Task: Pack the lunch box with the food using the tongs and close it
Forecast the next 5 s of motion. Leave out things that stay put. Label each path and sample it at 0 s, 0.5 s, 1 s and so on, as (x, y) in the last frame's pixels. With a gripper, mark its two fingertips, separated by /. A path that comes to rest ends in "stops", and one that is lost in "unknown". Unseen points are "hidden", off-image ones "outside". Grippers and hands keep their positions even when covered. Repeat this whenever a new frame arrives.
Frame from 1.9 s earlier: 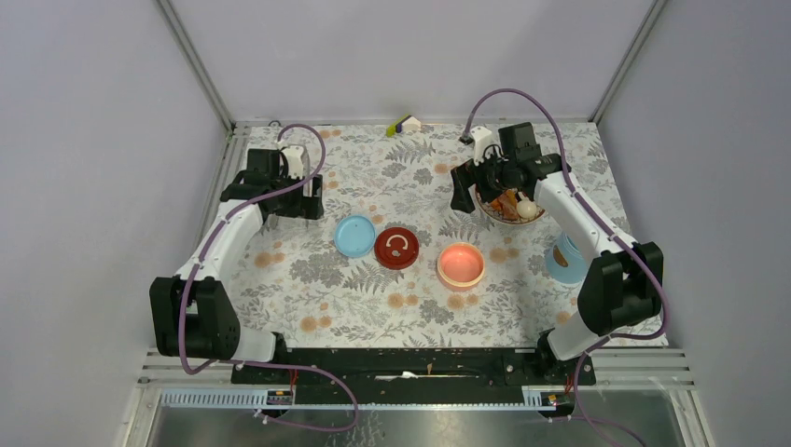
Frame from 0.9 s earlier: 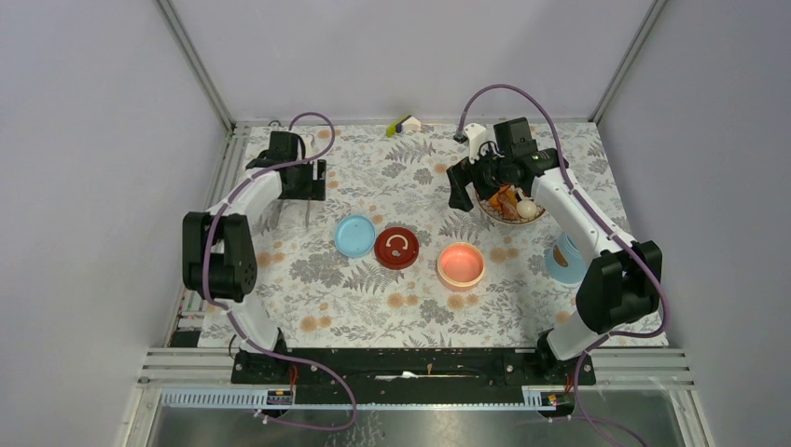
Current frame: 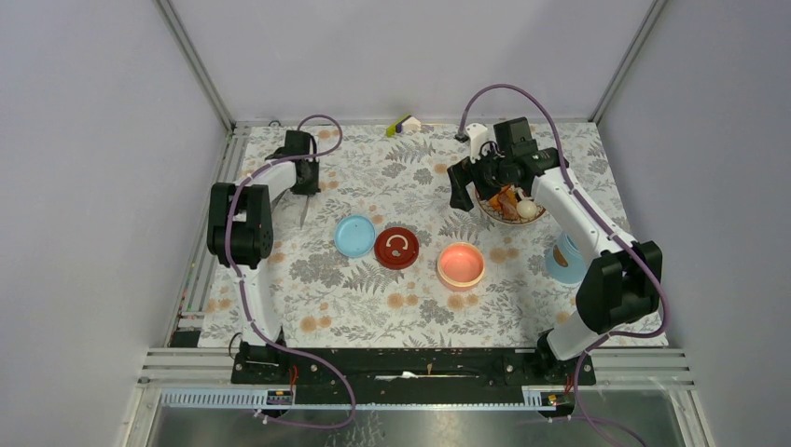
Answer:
metal tongs: (293, 193) (279, 158) (312, 145) (337, 165) (346, 182) (355, 184) (364, 184) (368, 186) (371, 188) stops
robot's left gripper: (310, 193)/(311, 193) (301, 160)/(301, 160) (310, 164)/(310, 164) (341, 173)/(341, 173) (350, 181)/(351, 182) (360, 185)/(360, 185) (366, 183)/(367, 183) (371, 184)/(371, 184) (375, 183)/(375, 183) stops
robot's right gripper: (451, 204)/(475, 187) (446, 190)/(470, 175) (439, 185)/(458, 165) (429, 187)/(436, 175) (411, 195)/(408, 201) (397, 212)/(390, 215) (385, 211)/(382, 217) (380, 207)/(379, 213) (379, 208)/(378, 214) (379, 210)/(378, 215) (379, 215)/(379, 218)

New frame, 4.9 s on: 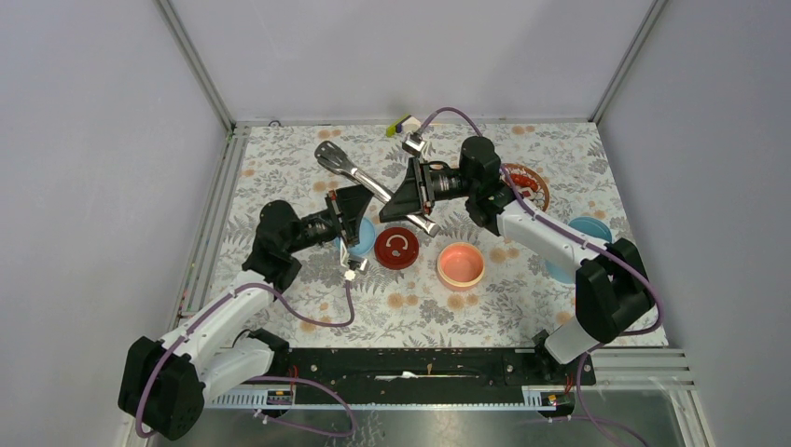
metal tongs: (376, 189) (379, 182) (409, 157) (453, 147) (498, 171) (538, 197) (553, 202) (555, 209) stops
robot's left gripper: (378, 185)/(378, 186) (374, 179)/(376, 186) (364, 169)/(368, 191) (335, 130)/(357, 169) (336, 178)/(367, 195) (336, 186)/(365, 197) (339, 186)/(368, 197) stops
robot's right gripper: (379, 215)/(379, 218) (381, 209)/(381, 212) (405, 182)/(405, 186) (449, 169)/(456, 167) (504, 196)/(515, 191) (540, 221)/(552, 215) (567, 223)/(576, 214) (571, 218)/(580, 208) (573, 213)/(581, 202) stops

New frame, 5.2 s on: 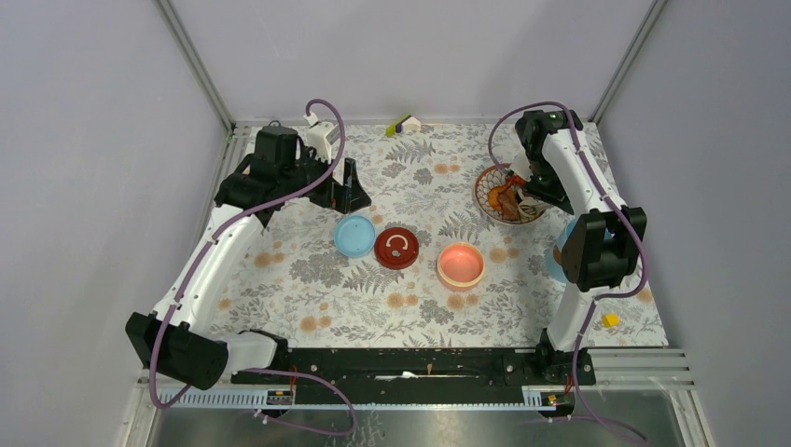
metal tongs: (556, 207) (556, 207) (555, 206) (554, 200) (538, 205) (509, 249) (508, 262) (507, 263) (509, 233) (536, 207) (554, 200)
white egg: (526, 206) (526, 204) (525, 203) (525, 195) (501, 201) (464, 250) (462, 264) (469, 268) stops
robot's left gripper: (343, 189)/(370, 200) (343, 189)/(370, 200) (343, 189)/(370, 200) (343, 189)/(370, 200) (334, 189)/(363, 194) (317, 187)/(346, 186) stops
robot's right gripper: (572, 213)/(581, 199) (570, 215)/(579, 201) (568, 217)/(576, 204) (568, 210)/(576, 199) (545, 209)/(552, 197) (525, 262)/(528, 249) (525, 275)/(527, 262) (524, 279)/(527, 261) (519, 256)/(524, 240) (549, 220)/(558, 207) (571, 214)/(581, 202)

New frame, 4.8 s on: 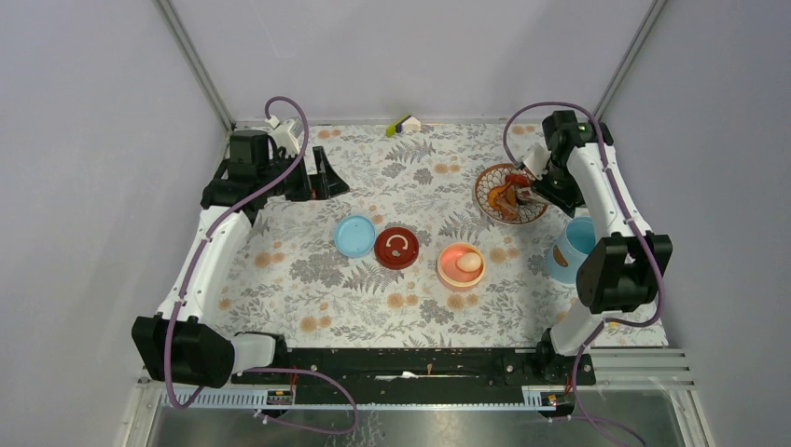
metal tongs: (554, 200) (554, 199) (553, 198) (551, 198) (551, 198) (550, 198) (550, 198) (549, 198) (547, 197) (521, 211) (507, 234)
sushi roll piece with red centre: (524, 196) (524, 196) (524, 196) (524, 195) (524, 195) (524, 195) (524, 195) (524, 195) (518, 191) (484, 204) (462, 230)
robot's right gripper: (571, 216)/(582, 203) (568, 209)/(579, 197) (557, 215)/(570, 206) (557, 219)/(572, 213) (552, 222)/(567, 216) (555, 220)/(571, 215) (552, 218)/(566, 214) (551, 216)/(563, 212) (556, 215)/(567, 212) (541, 221)/(550, 215) (520, 260)/(524, 249)

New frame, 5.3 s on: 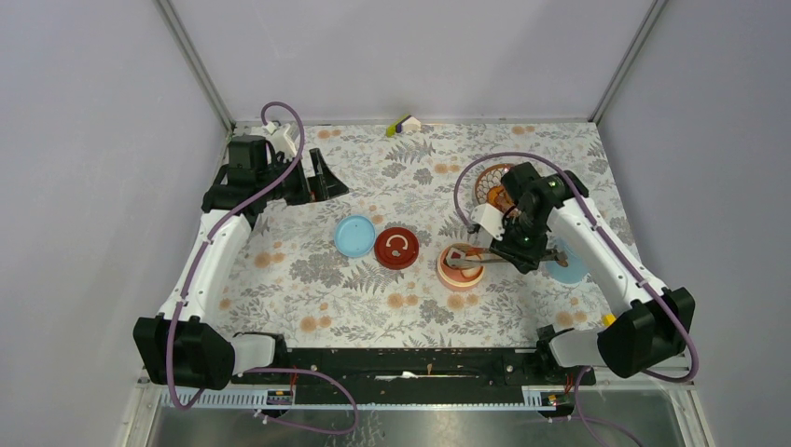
metal tongs: (503, 257) (504, 258) (503, 258) (505, 232) (537, 200) (549, 191) (549, 190) (546, 189) (545, 188) (542, 178) (546, 177)
red sausage: hidden hidden hidden hidden (520, 186) (520, 186) (520, 186) (520, 186) (519, 182) (512, 170) (517, 160)
robot's right gripper: (523, 271)/(525, 260) (524, 270)/(525, 257) (522, 269)/(523, 252) (518, 249)/(522, 233) (548, 213)/(558, 203) (567, 207)/(575, 197) (570, 207)/(577, 196) (565, 203)/(572, 192) (563, 197)/(569, 189) stops

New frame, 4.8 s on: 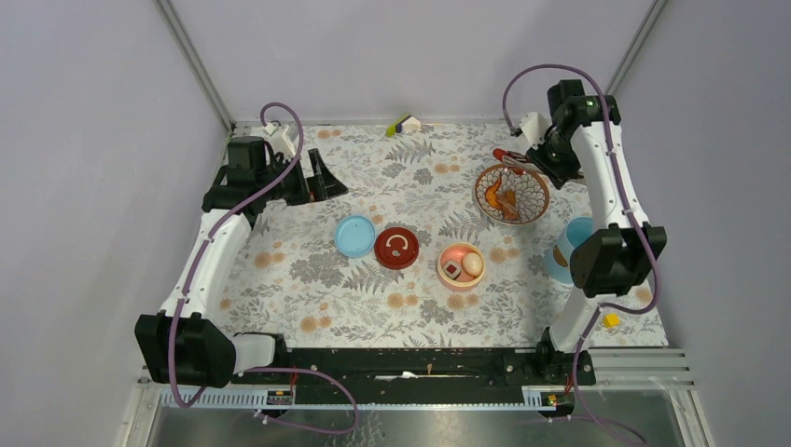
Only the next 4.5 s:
metal tongs: (541, 168) (557, 197) (582, 225) (596, 251) (592, 264) (594, 261) (594, 253) (582, 228) (549, 204) (540, 204)
red sausage: (509, 156) (532, 169) (563, 184) (584, 206) (580, 221) hidden hidden hidden (585, 256) (585, 256)
robot's right gripper: (558, 187)/(565, 180) (572, 226)/(582, 219) (595, 253)/(607, 250) (598, 287)/(611, 285) (596, 296)/(609, 294) (595, 297)/(611, 295) (595, 283)/(611, 280) (582, 249)/(596, 245) (548, 225)/(558, 218) (545, 230)/(555, 223)

